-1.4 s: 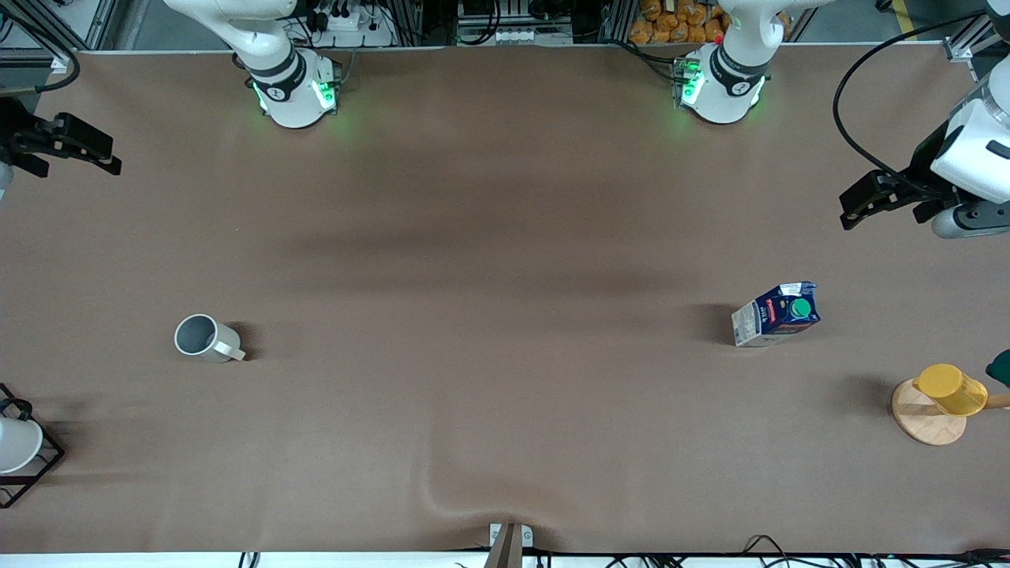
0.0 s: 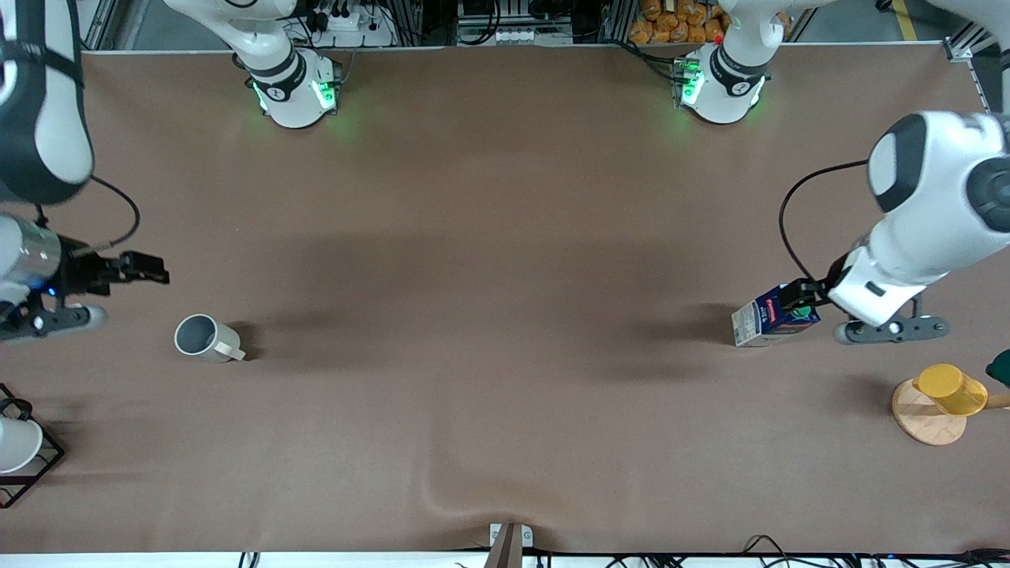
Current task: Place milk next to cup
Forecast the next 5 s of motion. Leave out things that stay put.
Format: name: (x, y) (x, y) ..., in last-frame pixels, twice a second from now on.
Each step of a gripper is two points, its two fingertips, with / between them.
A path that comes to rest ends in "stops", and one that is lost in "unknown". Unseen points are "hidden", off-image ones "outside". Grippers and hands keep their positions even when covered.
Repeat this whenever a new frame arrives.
pale grey mug: (207, 338) (207, 338) (207, 338) (207, 338) (207, 338) (203, 343) (258, 332) (340, 319) (428, 306) (499, 296) (517, 294)
blue and white milk carton: (775, 316) (775, 316) (775, 316) (775, 316) (775, 316) (775, 316) (778, 314) (769, 306) (751, 294) (733, 285) (713, 281)
robot's left gripper: (787, 309)/(842, 305) (766, 313)/(817, 312) (765, 314)/(816, 313) (769, 312)/(819, 310) (771, 311)/(821, 308) (775, 307)/(821, 304) (782, 308)/(807, 306) (786, 301)/(810, 300) (751, 269)/(777, 269) (747, 267)/(773, 267) (727, 263)/(753, 262)
robot's right gripper: (111, 288)/(165, 277) (143, 355)/(186, 331) (149, 355)/(189, 331) (172, 347)/(198, 330) (183, 344)/(185, 343) (173, 358)/(175, 356) (208, 347)/(210, 345) (341, 328)/(343, 327) (421, 304)/(423, 302) (484, 310)/(485, 309) (505, 294)/(507, 293)

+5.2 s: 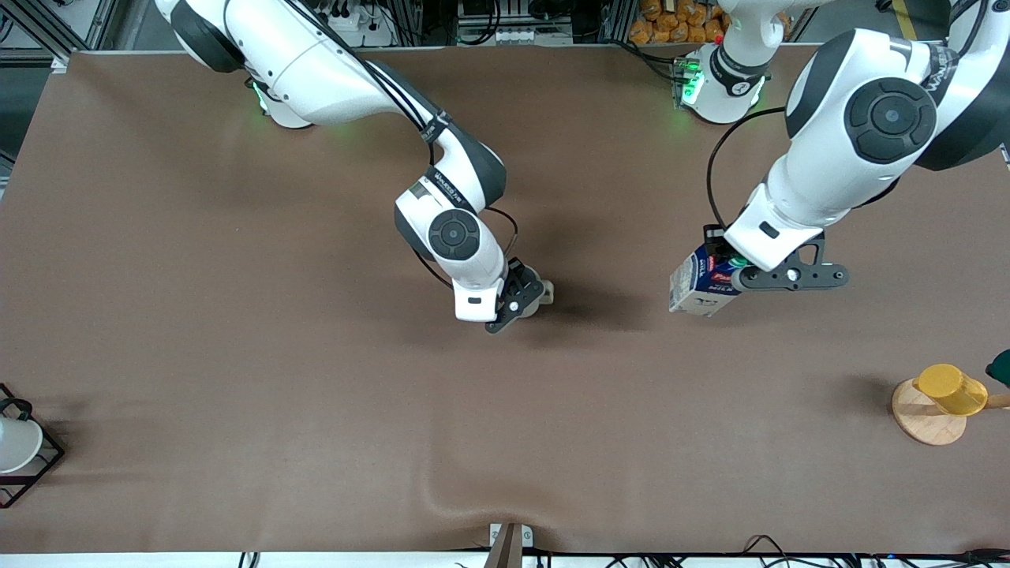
blue and white milk carton: (705, 279) (688, 269) (670, 260) (634, 242) (597, 225) (559, 219) (520, 218) (526, 235) stops
robot's left gripper: (717, 258)/(743, 258) (703, 248)/(729, 247) (680, 238)/(705, 237) (637, 220)/(662, 219) (585, 199)/(609, 198) (558, 183)/(581, 181) (508, 196)/(529, 192) (513, 217)/(533, 213) (513, 227)/(533, 223) (499, 228)/(534, 221) (525, 236)/(578, 223)
robot's right gripper: (502, 297)/(508, 292) (489, 309)/(519, 283) (433, 318)/(473, 290) (288, 324)/(336, 298) (141, 276)/(199, 255) (38, 216)/(101, 205) (42, 184)/(105, 182) (55, 185)/(118, 185) (64, 193)/(129, 188) (56, 192)/(121, 188) (55, 192)/(121, 187)

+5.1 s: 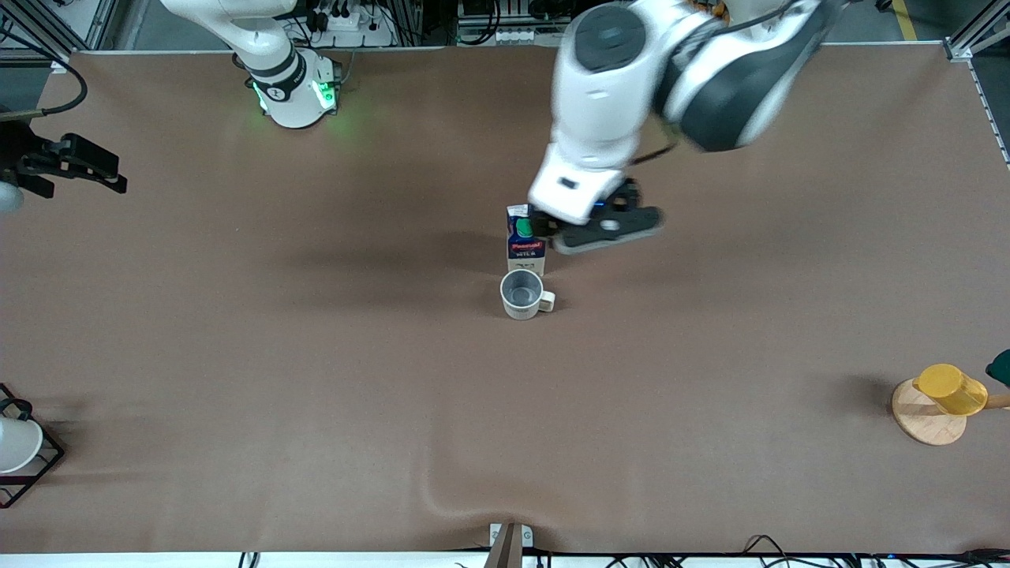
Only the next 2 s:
robot's left gripper: (552, 243)/(608, 230) (702, 278)/(760, 256) (752, 260)/(812, 240) (834, 223)/(899, 210) (863, 224)/(930, 214)
robot's right gripper: (56, 191)/(123, 186) (36, 201)/(103, 200) (34, 196)/(101, 196) (34, 186)/(101, 186) (25, 182)/(93, 182)

